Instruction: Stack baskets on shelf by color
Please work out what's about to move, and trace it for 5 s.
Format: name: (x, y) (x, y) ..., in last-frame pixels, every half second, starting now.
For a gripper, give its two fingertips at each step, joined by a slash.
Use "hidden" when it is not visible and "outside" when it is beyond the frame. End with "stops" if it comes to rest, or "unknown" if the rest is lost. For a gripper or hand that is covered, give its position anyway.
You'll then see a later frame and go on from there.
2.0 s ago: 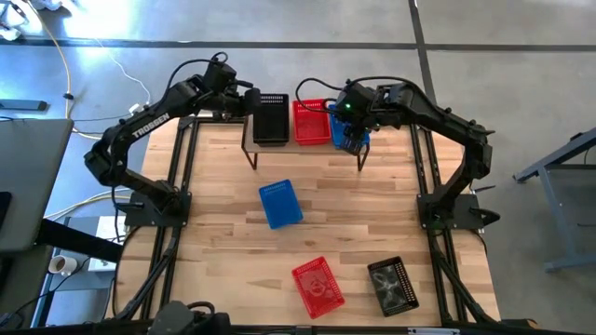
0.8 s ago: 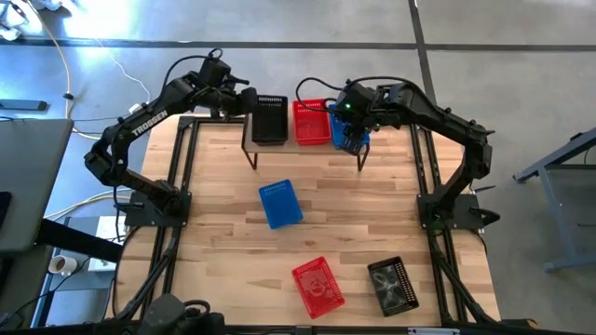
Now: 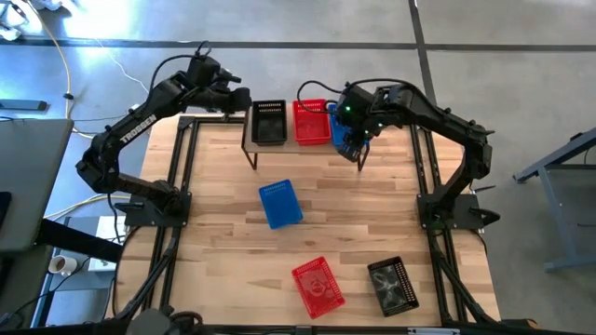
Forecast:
red plastic basket: (318, 288) (318, 288) (318, 288) (318, 288) (318, 288) (318, 288) (318, 288) (318, 288) (317, 285) (308, 259) (300, 207)
robot's left gripper: (248, 105)/(251, 105) (257, 122)/(258, 123) (265, 155)/(265, 157) (262, 157)/(262, 160) (246, 153)/(246, 156) (242, 156)/(241, 159) (242, 156)/(241, 159) (242, 156)/(241, 159) (242, 157)/(241, 159) (242, 156)/(241, 159) (243, 150)/(243, 153)
robot's right gripper: (345, 143)/(350, 135) (343, 167)/(349, 160) (337, 204)/(343, 197) (343, 233)/(350, 225) (349, 265)/(355, 257) (335, 277)/(341, 269) (328, 281)/(334, 273) (332, 283)/(336, 278) (334, 277)/(334, 277) (322, 250)/(322, 250) (315, 202)/(315, 202)

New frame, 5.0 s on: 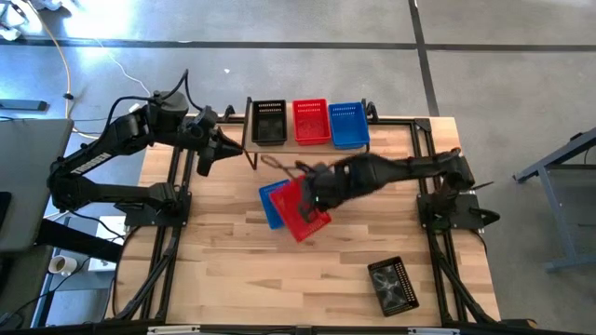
red plastic basket: (300, 207) (298, 165) (303, 124) (311, 104) (316, 100) (313, 109) (312, 115) (312, 117) stops
robot's left gripper: (243, 150)/(243, 153) (242, 138)/(243, 141) (244, 138)/(245, 142) (249, 139)/(250, 142) (251, 140)/(252, 143) (249, 143)/(250, 147) stops
robot's right gripper: (315, 202)/(315, 202) (311, 161)/(311, 161) (318, 125)/(318, 125) (325, 101)/(325, 101) (331, 107)/(331, 107) (326, 116)/(326, 116) (325, 120)/(325, 120) (325, 120)/(325, 120) (323, 120)/(327, 120) (327, 119)/(331, 119) (331, 158)/(335, 155)

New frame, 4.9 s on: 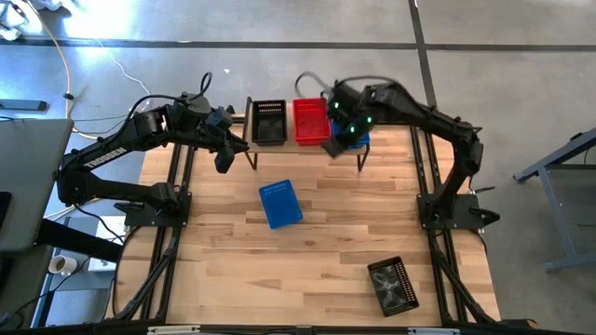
black plastic basket with scuffs: (393, 286) (393, 286) (393, 286) (393, 286) (393, 286) (393, 286) (393, 286) (393, 286) (389, 285) (378, 283) (358, 265)
robot's right gripper: (332, 150)/(336, 148) (335, 182)/(338, 177) (352, 199)/(354, 193) (372, 221)/(374, 215) (392, 241)/(395, 236) (402, 260)/(406, 256) (405, 266)/(410, 263) (403, 276)/(408, 274) (405, 285)/(408, 284) (394, 285)/(394, 285) (370, 262)/(370, 262)

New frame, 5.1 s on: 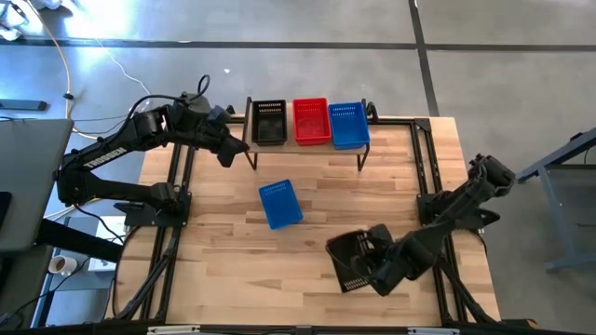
black plastic basket with scuffs: (353, 261) (327, 226) (309, 185) (301, 176) (295, 180) (288, 179) (282, 175) (280, 170) (278, 168) (277, 159) (272, 142)
robot's left gripper: (247, 146)/(249, 148) (250, 147)/(253, 152) (256, 150)/(261, 155) (261, 156)/(268, 161) (263, 164)/(270, 170) (263, 165)/(270, 171) (263, 162)/(269, 167) (264, 159)/(265, 159) (264, 156)/(264, 156) (262, 145)/(262, 145) (258, 130)/(258, 130)
robot's right gripper: (366, 257)/(366, 257) (340, 220)/(340, 220) (320, 181)/(320, 181) (313, 173)/(313, 173) (307, 177)/(307, 177) (301, 175)/(301, 175) (296, 170)/(296, 170) (295, 171)/(295, 171) (290, 173)/(295, 171) (295, 166)/(301, 162) (305, 150)/(311, 144)

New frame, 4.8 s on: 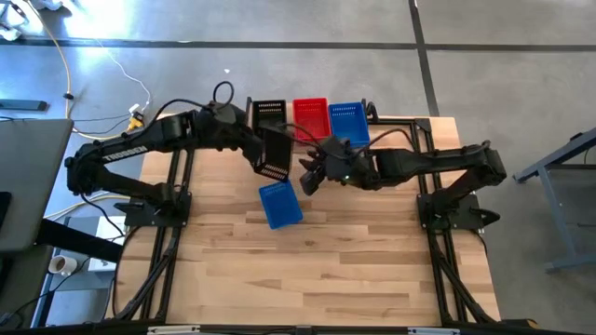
black plastic basket with scuffs: (274, 153) (268, 127) (263, 106) (266, 108) (266, 111) (264, 114) (265, 115) (266, 116) (266, 118) stops
robot's left gripper: (261, 138)/(261, 138) (252, 113)/(253, 113) (244, 96)/(244, 96) (250, 102)/(250, 102) (247, 104)/(247, 104) (249, 107)/(249, 107) (249, 106)/(250, 106) (250, 105)/(252, 104) (248, 105)/(254, 104) (252, 97)/(257, 97) (260, 112)/(263, 115)
robot's right gripper: (300, 159)/(306, 153) (312, 142)/(318, 136) (323, 138)/(329, 132) (324, 137)/(330, 131) (325, 140)/(330, 133) (325, 139)/(331, 132) (326, 137)/(332, 130) (327, 136)/(333, 129) (328, 136)/(333, 129) (326, 142)/(331, 136) (327, 158)/(333, 154)

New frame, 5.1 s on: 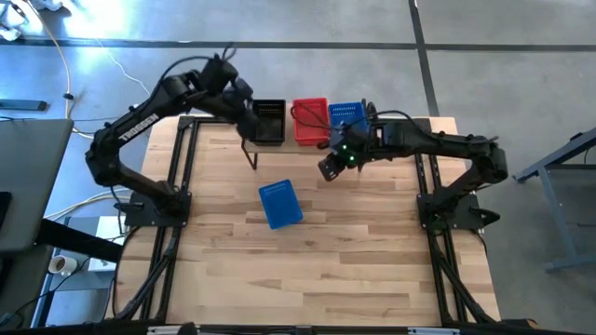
blue plastic basket: (280, 204) (280, 204) (280, 204) (280, 204) (280, 204) (282, 208) (284, 213) (286, 200) (305, 167) (334, 136) (354, 127)
robot's left gripper: (259, 119)/(262, 123) (262, 148)/(265, 152) (250, 165)/(253, 170) (243, 180)/(247, 186) (242, 189)/(245, 195) (241, 191)/(244, 197) (241, 191)/(244, 197) (242, 188)/(245, 194) (242, 181)/(246, 188) stops
robot's right gripper: (326, 163)/(332, 159) (317, 183)/(323, 178) (309, 197)/(315, 191) (297, 205)/(302, 200) (295, 209)/(301, 205) (298, 209)/(299, 209) (302, 213)/(302, 213) (305, 202)/(305, 202) (325, 171)/(325, 171) (354, 142)/(354, 142) (375, 133)/(375, 133)

